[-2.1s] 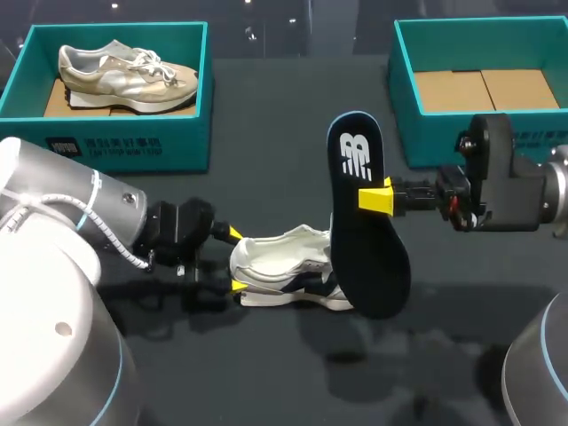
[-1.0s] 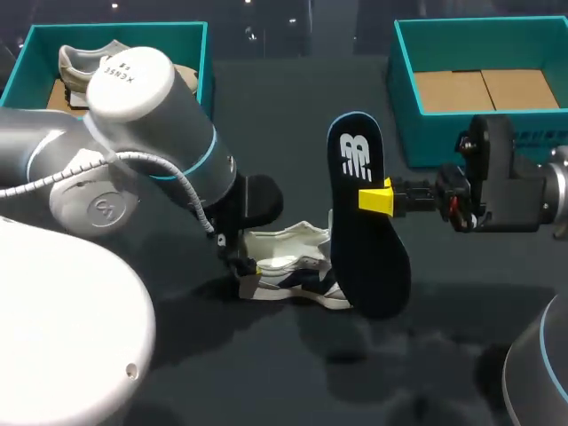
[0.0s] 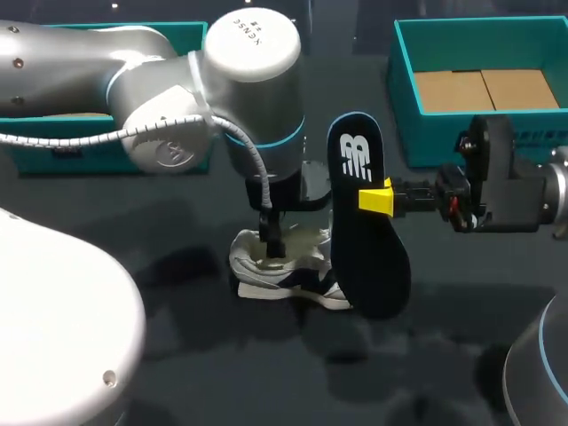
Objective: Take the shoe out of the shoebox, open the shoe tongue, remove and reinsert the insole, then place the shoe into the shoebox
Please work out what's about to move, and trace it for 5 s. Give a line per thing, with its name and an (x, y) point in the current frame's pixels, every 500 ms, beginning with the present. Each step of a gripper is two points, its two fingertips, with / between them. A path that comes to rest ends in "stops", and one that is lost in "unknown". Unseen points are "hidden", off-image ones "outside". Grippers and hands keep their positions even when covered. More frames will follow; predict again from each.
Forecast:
white sneaker: (311, 261) (311, 262) (310, 262) (310, 263) (308, 261) (304, 260) (294, 261) (279, 269) (284, 280) (288, 285) (290, 288)
robot's left gripper: (279, 213)/(277, 256) (295, 221)/(294, 253) (297, 243)/(297, 251) (298, 244)/(298, 245) (297, 240)/(296, 241) (303, 230)/(301, 231) (299, 231)/(297, 232) (292, 238)/(290, 238) (300, 253)/(298, 253) (306, 267)/(304, 267) (332, 252)/(305, 257)

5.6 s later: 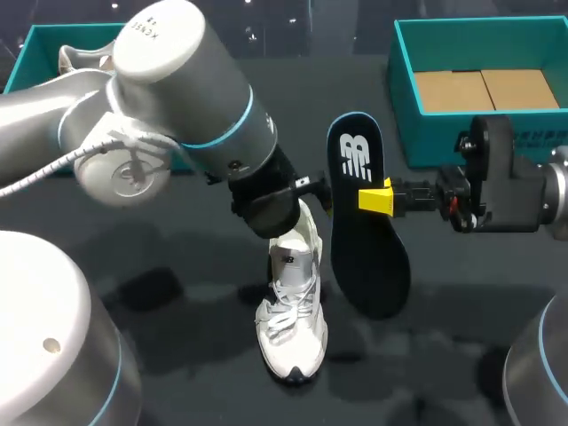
black and blue insole: (366, 218) (366, 218) (366, 218) (374, 204) (373, 186) (358, 171) (342, 164) (326, 158) (314, 153) (311, 151) (301, 147)
robot's left gripper: (328, 216)/(279, 234) (339, 162)/(298, 189) (321, 157)/(290, 187) (318, 137)/(298, 168) (289, 128)/(278, 161) (288, 129)/(278, 164) (292, 125)/(283, 161) (301, 127)/(298, 164) (312, 135)/(310, 155) (314, 142)/(314, 146) (305, 140)/(305, 143)
robot's right gripper: (357, 201)/(357, 200) (357, 201)/(357, 200) (357, 201)/(357, 200) (364, 192)/(364, 191) (368, 153)/(368, 153) (356, 143)/(356, 144) (340, 130)/(340, 132) (323, 122)/(323, 124) (311, 123)/(311, 125) (308, 125)/(309, 127) (312, 119)/(315, 135)

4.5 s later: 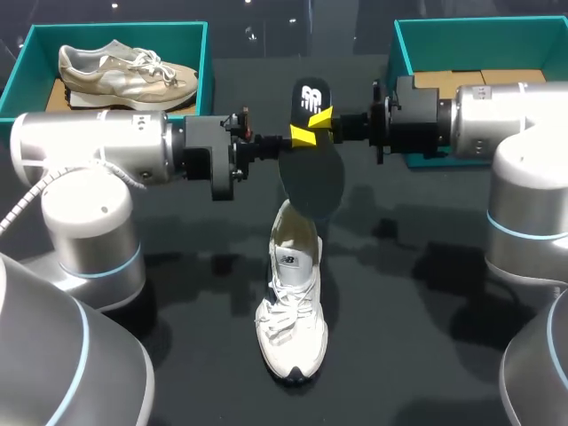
black and blue insole: (311, 151) (301, 147) (270, 146) (264, 133) (264, 105) (257, 92) (255, 111) (258, 129) (263, 140) (268, 146) (271, 150)
robot's left gripper: (314, 142)/(314, 146) (305, 140)/(305, 143) (271, 138)/(271, 141) (266, 135)/(267, 139) (267, 119)/(268, 122) (263, 113)/(264, 116) (260, 128)/(260, 129) (262, 129)/(262, 129) (264, 135)/(264, 133) (271, 139)/(271, 136) (273, 139)/(272, 136)
robot's right gripper: (308, 125)/(309, 127) (312, 119)/(315, 135) (336, 118)/(338, 156) (338, 119)/(340, 157) (339, 119)/(341, 157) (339, 119)/(341, 157) (339, 119)/(341, 157) (339, 119)/(341, 157) (339, 119)/(341, 157) (334, 109)/(346, 145) (310, 86)/(342, 120)

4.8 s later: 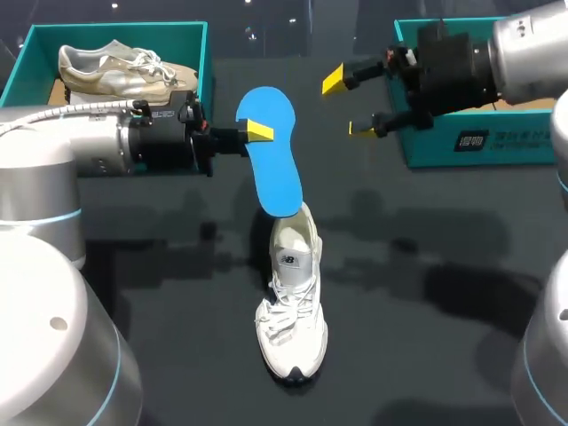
black and blue insole: (271, 150) (271, 150) (271, 151) (271, 151) (271, 151) (271, 151) (271, 151) (271, 151) (271, 151) (264, 137) (255, 120)
robot's left gripper: (273, 139)/(273, 136) (273, 139)/(272, 136) (273, 139)/(273, 136) (273, 139)/(272, 136) (273, 139)/(272, 136) (273, 139)/(272, 136) (273, 139)/(273, 136) (273, 139)/(272, 136) (273, 139)/(272, 136) (273, 139)/(273, 136) (264, 125)/(264, 124)
robot's right gripper: (322, 92)/(347, 128) (291, 78)/(333, 108) (247, 100)/(307, 114) (231, 116)/(296, 114) (233, 113)/(297, 102) (243, 106)/(309, 101) (283, 109)/(348, 114) (308, 109)/(367, 128) (315, 118)/(362, 149) (320, 118)/(348, 157) (326, 122)/(336, 166)

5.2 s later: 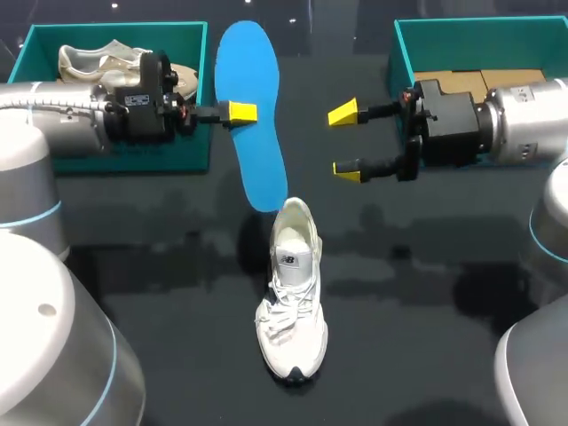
black and blue insole: (252, 114) (248, 101) (244, 88) (240, 75) (249, 97) (258, 129) (267, 132) (282, 132) (292, 131) (296, 132) (302, 128)
robot's left gripper: (256, 114)/(256, 114) (239, 92)/(239, 93) (237, 89)/(237, 91) (243, 98)/(243, 101) (253, 106)/(253, 110) (259, 128)/(259, 131) (267, 126)/(267, 129) (286, 127)/(286, 129) (295, 124)/(294, 127) (297, 128)/(297, 130) (283, 121)/(280, 144)
robot's right gripper: (328, 123)/(332, 167) (326, 123)/(326, 167) (324, 120)/(324, 165) (324, 120)/(324, 165) (324, 120)/(324, 165) (324, 120)/(324, 164) (319, 120)/(318, 166) (298, 127)/(300, 165) (290, 139)/(291, 159) (286, 143)/(287, 150) (291, 146)/(291, 148)

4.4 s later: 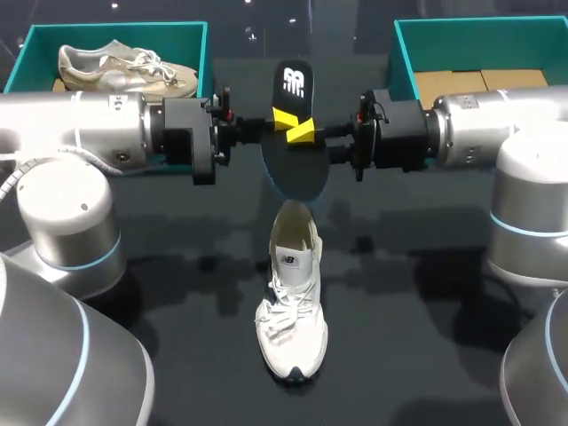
black and blue insole: (295, 133) (301, 129) (305, 124) (302, 121) (298, 117) (295, 114) (295, 123) (295, 133) (295, 139) (296, 144) (298, 148)
robot's left gripper: (297, 127)/(297, 129) (289, 121)/(287, 137) (256, 126)/(243, 178) (247, 123)/(230, 177) (230, 133)/(219, 188) (230, 144)/(225, 193) (235, 182)/(230, 225) (245, 194)/(238, 235) (259, 205)/(249, 247) (261, 213)/(250, 254) (271, 220)/(260, 261)
robot's right gripper: (286, 139)/(287, 153) (288, 147)/(288, 149) (299, 136)/(299, 138) (295, 134)/(296, 135) (294, 126)/(294, 127) (287, 132)/(287, 133) (287, 145)/(288, 145) (287, 151)/(288, 152) (286, 160)/(286, 161) (285, 164)/(285, 165) (290, 170)/(290, 170)

